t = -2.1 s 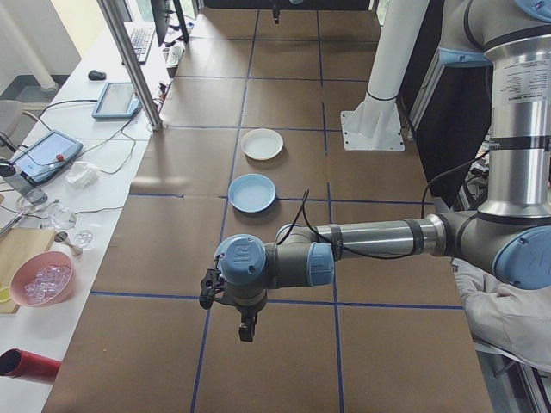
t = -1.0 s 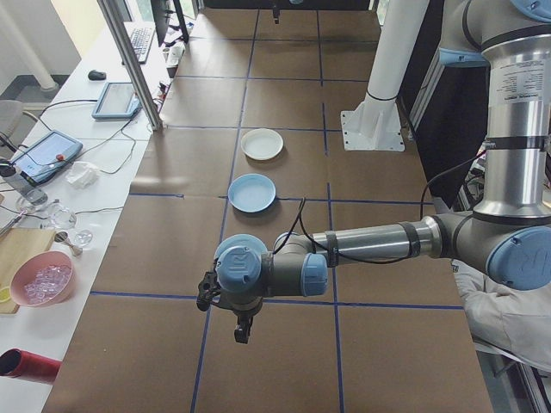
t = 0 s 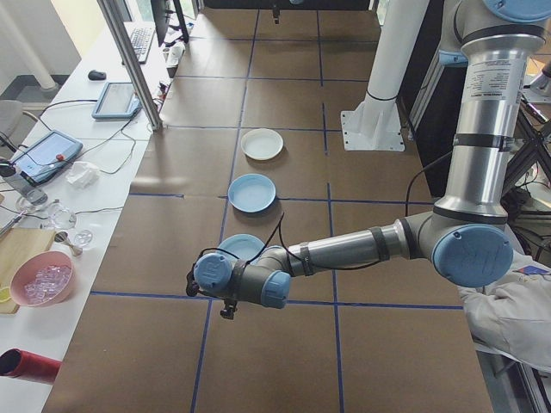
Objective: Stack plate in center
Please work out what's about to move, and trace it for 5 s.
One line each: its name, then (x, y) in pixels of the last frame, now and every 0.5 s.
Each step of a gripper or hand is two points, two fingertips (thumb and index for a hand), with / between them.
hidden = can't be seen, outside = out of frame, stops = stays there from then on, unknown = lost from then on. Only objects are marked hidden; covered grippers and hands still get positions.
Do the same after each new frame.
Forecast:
light blue plate: (240, 256) (240, 256) (240, 256) (240, 256) (240, 256) (241, 251) (244, 236) (247, 221) (242, 201) (245, 195) (249, 189)
left gripper: (223, 317)/(231, 318) (220, 307)/(228, 309) (221, 302)/(228, 304) (222, 301)/(230, 302) (224, 299)/(231, 300) (226, 293)/(232, 294) (227, 277)/(232, 278) (226, 260)/(232, 262) (220, 239)/(226, 241) (221, 229)/(228, 230) (223, 218)/(230, 220)

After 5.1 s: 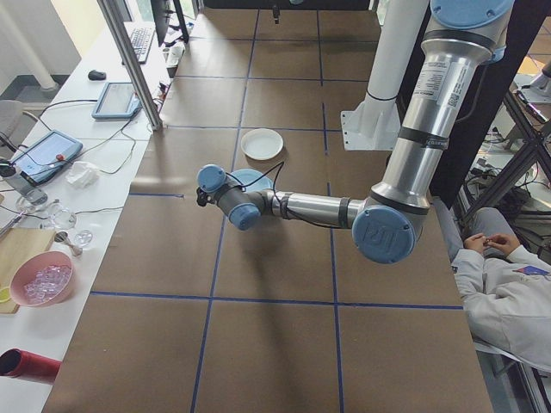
left gripper: (224, 216)/(230, 218) (226, 215)/(232, 217) (228, 214)/(234, 215) (227, 203)/(233, 205) (227, 191)/(233, 193) (235, 179)/(241, 180) (245, 167)/(251, 168) (249, 162)/(255, 163) (250, 160)/(256, 162) (250, 159)/(256, 161) (249, 169)/(255, 171)
hand on the left: (486, 240)/(484, 235) (491, 243)/(490, 238) (495, 246)/(497, 240) (495, 245)/(496, 240) stops

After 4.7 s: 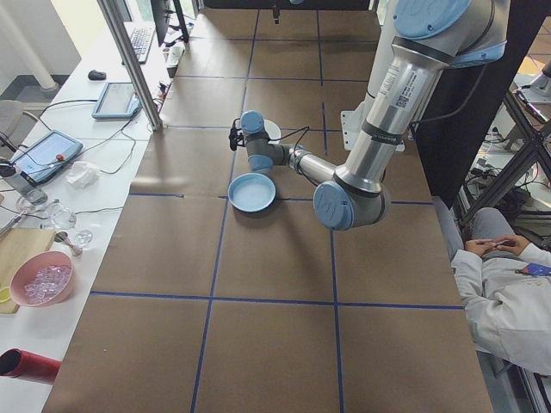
white plate: (260, 135) (257, 151) (254, 168) (252, 181) (252, 184) (251, 188) stops
left gripper: (251, 158)/(257, 160) (248, 176)/(254, 177) (245, 193)/(251, 194) (243, 206)/(249, 208) (242, 210)/(248, 211) (242, 213)/(247, 214) (242, 214)/(247, 215) (240, 215)/(246, 217) (234, 223)/(240, 224) (229, 269)/(236, 270) (224, 316)/(232, 317)
hand on the left: (495, 246)/(495, 241) (492, 245)/(491, 240) (489, 244)/(487, 238) (487, 243)/(484, 237) (486, 243)/(483, 237) (486, 243)/(483, 237) (485, 243)/(482, 238) (485, 244)/(481, 238) (485, 244)/(481, 238) outside outside
hand on the right: (498, 247)/(493, 240) (494, 245)/(490, 238) (490, 243)/(486, 236) (487, 242)/(484, 235) (487, 244)/(483, 237) (487, 246)/(483, 238) (486, 246)/(482, 239) (486, 246)/(481, 239) (486, 246)/(481, 238) outside outside

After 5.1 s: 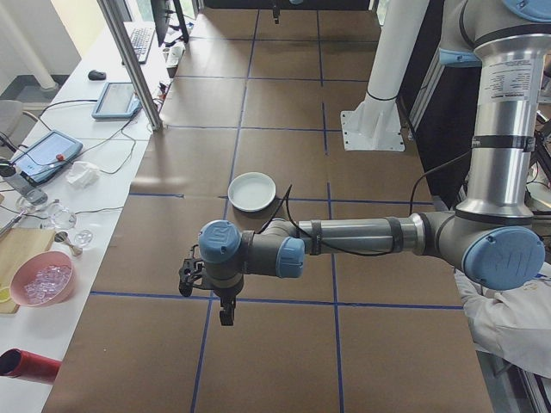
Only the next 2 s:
left gripper: (223, 324)/(231, 325) (235, 337)/(242, 337) (236, 343)/(244, 343) (236, 347)/(244, 349) (237, 352)/(246, 353)

